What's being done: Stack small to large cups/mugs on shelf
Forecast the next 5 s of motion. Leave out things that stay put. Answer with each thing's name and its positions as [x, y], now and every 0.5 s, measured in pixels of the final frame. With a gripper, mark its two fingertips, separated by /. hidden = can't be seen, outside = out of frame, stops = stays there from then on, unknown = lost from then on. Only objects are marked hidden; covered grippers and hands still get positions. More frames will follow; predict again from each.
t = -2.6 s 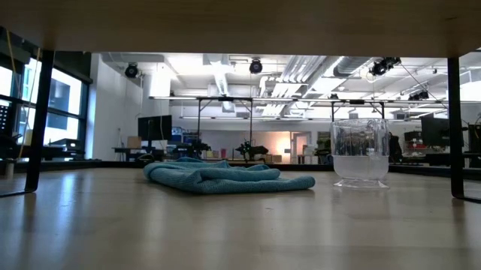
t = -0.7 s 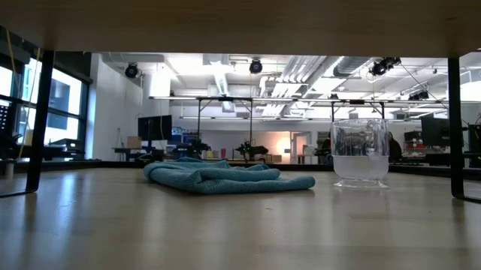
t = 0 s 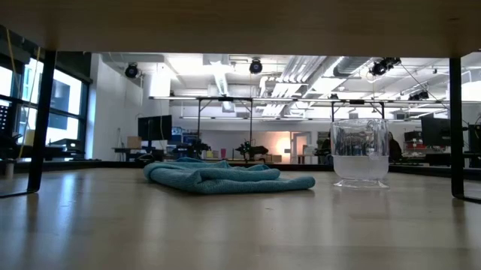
clear glass mug: [361, 153] [361, 153] [361, 153] [361, 153] [361, 153] [361, 153] [360, 153] [352, 153] [326, 153] [311, 154] [311, 154]
right gripper: outside [394, 64]/[389, 65] [372, 79]/[370, 79] [367, 76]/[375, 75] [358, 102]/[365, 101] [349, 128]/[354, 126] [345, 134]/[354, 133] [335, 142]/[338, 140] [313, 141]/[316, 140] [302, 139]/[305, 138] [310, 141]/[317, 140]

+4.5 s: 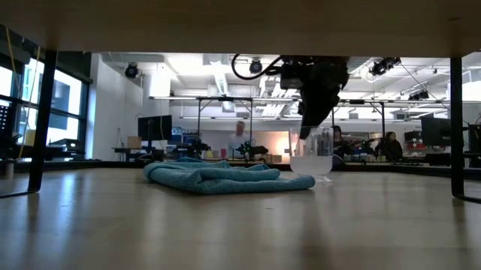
left gripper: outside outside outside outside outside [234, 54]/[238, 52] [265, 70]/[268, 68] [288, 79]/[293, 76] [296, 93]/[301, 90] [302, 104]/[310, 99] [299, 124]/[309, 117]
right gripper: [302, 139]/[305, 138] [310, 141]/[317, 140] [300, 129]/[304, 130] [285, 98]/[288, 97] outside outside outside outside outside outside outside

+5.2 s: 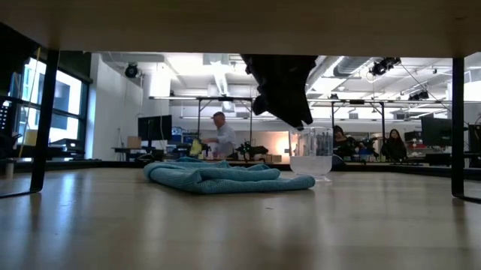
left gripper: [301, 130]/[310, 123] [300, 133]/[309, 128] [303, 125]/[314, 121] [299, 114]/[310, 112] [287, 119]/[296, 118] [284, 119]/[290, 119] [291, 105]/[297, 103] [291, 118]/[298, 117] [290, 125]/[298, 125] [287, 128]/[296, 127] [286, 133]/[295, 132]

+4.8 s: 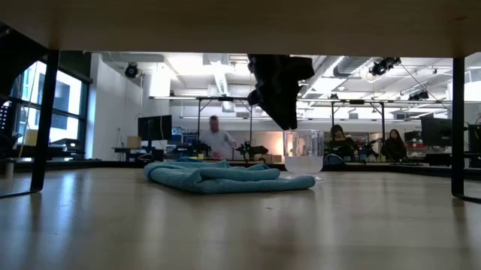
clear glass mug: [304, 154] [304, 154] [296, 153] [289, 152] [278, 137] [261, 102] [244, 67] [238, 49] hidden hidden hidden
left gripper: [286, 130]/[295, 129] [286, 138]/[295, 136] [281, 138]/[288, 136] [276, 138]/[281, 137] [274, 138]/[277, 137] outside outside outside outside outside outside

